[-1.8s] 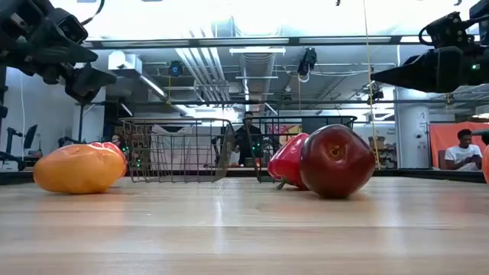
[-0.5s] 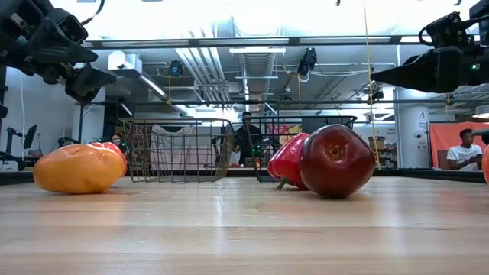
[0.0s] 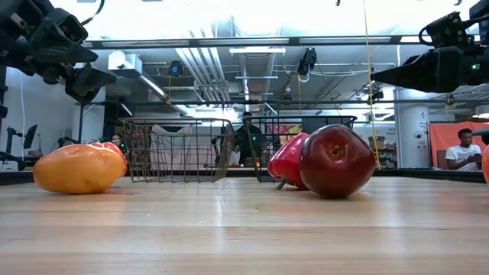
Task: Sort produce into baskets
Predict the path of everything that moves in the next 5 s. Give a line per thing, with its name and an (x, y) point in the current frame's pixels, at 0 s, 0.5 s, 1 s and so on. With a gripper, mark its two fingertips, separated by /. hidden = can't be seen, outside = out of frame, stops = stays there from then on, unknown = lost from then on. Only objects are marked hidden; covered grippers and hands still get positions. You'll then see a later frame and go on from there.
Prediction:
robot's left gripper: (113, 80)/(97, 61) (113, 81)/(97, 61) (113, 80)/(97, 61) (126, 31)/(109, 4) (151, 1)/outside (195, 1)/outside (94, 63)/(83, 21) (48, 99)/(20, 59) (76, 127)/(53, 114) (83, 128)/(64, 120) (82, 129)/(57, 119)
robot's right gripper: (373, 88)/(368, 86) (373, 88)/(368, 86) (373, 88)/(368, 86) (373, 87)/(368, 87) (369, 52)/(366, 71) (359, 66)/(363, 82) (374, 81)/(379, 92) (362, 82)/(367, 92) (361, 89)/(365, 98) stops

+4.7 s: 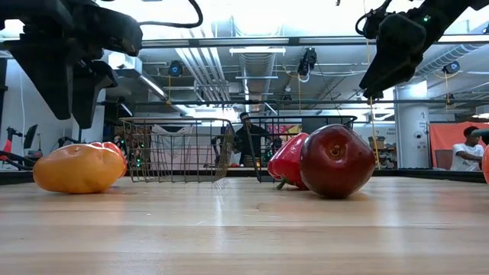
orange-yellow mango: (79, 169) (79, 169) (79, 169) (79, 169) (76, 169) (73, 170) (78, 170) (79, 169) (123, 134) (197, 75) (270, 16)
robot's left gripper: (84, 128)/(63, 120) (86, 130)/(57, 120) (97, 130)/(73, 122) (94, 137)/(73, 132) (92, 153)/(69, 154) (92, 167)/(69, 172) (96, 169)/(72, 175) (96, 168)/(77, 173) (137, 126)/(119, 123) (236, 30)/(230, 30) (282, 5)/outside
robot's right gripper: (360, 88)/(364, 97) (360, 88)/(364, 97) (361, 89)/(364, 98) (361, 90)/(364, 98) (361, 90)/(364, 98) (361, 90)/(364, 97) (361, 90)/(364, 97) (361, 90)/(364, 97) (361, 90)/(364, 97) (353, 83)/(356, 92) (345, 75)/(348, 84)

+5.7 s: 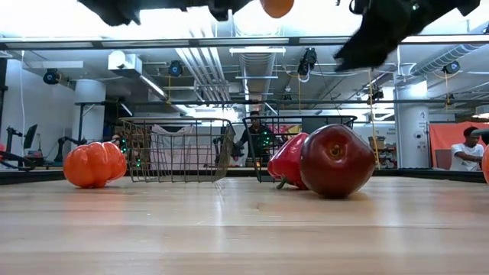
orange-yellow mango: (277, 0) (277, 1) (277, 2) (275, 8) (272, 18) (282, 59) (277, 86) (273, 113) (274, 113) stops
robot's left gripper: outside outside outside outside (266, 21)/(277, 11) (279, 57)/(289, 55) (280, 94)/(289, 96) (272, 108)/(279, 111) stops
robot's right gripper: (330, 55)/(330, 67) (310, 15)/(303, 32) (307, 26)/(306, 41) (318, 43)/(319, 57) (321, 51)/(321, 62) (327, 52)/(328, 63) (334, 60)/(334, 71) (335, 62)/(336, 73) stops

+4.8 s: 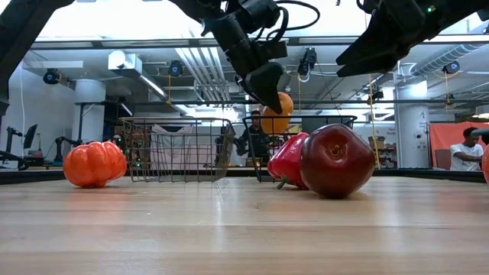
orange-yellow mango: (277, 114) (279, 113) (281, 113) (280, 159) hidden hidden hidden hidden hidden hidden hidden
robot's left gripper: (271, 107)/(280, 111) (273, 108)/(281, 111) (275, 108)/(283, 111) (274, 108)/(283, 110) (269, 78)/(275, 76) (235, 48)/(239, 36) (200, 56)/(197, 36) (209, 67)/(205, 48) (240, 96)/(238, 89) (280, 115)/(280, 115) (301, 111)/(301, 111)
robot's right gripper: (336, 63)/(336, 75) (336, 63)/(336, 75) (336, 63)/(336, 75) (336, 63)/(336, 75) (332, 54)/(333, 68) (335, 50)/(330, 61) (373, 48)/(363, 70) (418, 52)/(423, 81) (402, 82)/(421, 106) (371, 88)/(400, 114) (359, 88)/(389, 117)

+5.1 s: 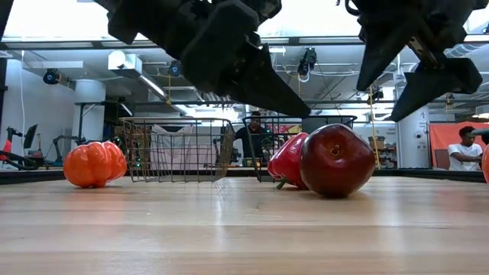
dark red apple: (337, 161) (341, 161) (346, 162) stops
robot's left gripper: (308, 114)/(309, 115) (309, 120)/(309, 120) (314, 132)/(314, 132) (308, 141)/(308, 141) (301, 149)/(301, 149) (303, 144)/(303, 144) (304, 145)/(304, 145) (310, 144)/(310, 144) (313, 142)/(313, 142) (305, 154)/(305, 154) (308, 157)/(308, 157)
robot's right gripper: (363, 93)/(394, 121) (365, 105)/(402, 134) (353, 102)/(389, 136) (354, 102)/(388, 135) (357, 108)/(371, 130) (344, 86)/(370, 118) (344, 73)/(378, 110) (380, 77)/(419, 117) (362, 100)/(399, 128) (350, 130)/(384, 153) (343, 131)/(363, 148)

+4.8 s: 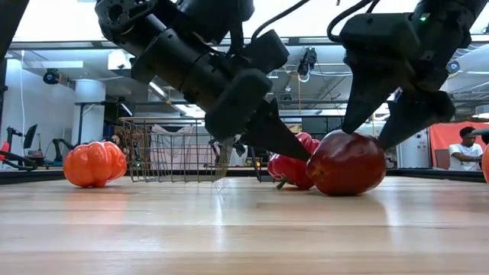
dark red apple: (346, 163) (346, 163) (356, 163) (364, 163) (361, 163) (366, 163) stops
robot's left gripper: (308, 157)/(308, 157) (304, 155)/(304, 155) (314, 160)/(314, 160) (327, 181)/(327, 181) (333, 182)/(333, 182) (334, 183)/(334, 183) (292, 176)/(292, 176) (250, 102)/(250, 102) (257, 110)/(257, 110) (279, 145)/(279, 145) (308, 173)/(308, 173)
robot's right gripper: (346, 133)/(374, 153) (342, 103)/(365, 129) (390, 127)/(402, 139) (402, 143)/(402, 143) (386, 143)/(386, 143) (384, 121)/(384, 121) (387, 99)/(387, 99) (373, 100)/(382, 105) (356, 121)/(396, 136) (344, 145)/(388, 157) (336, 166)/(381, 172)

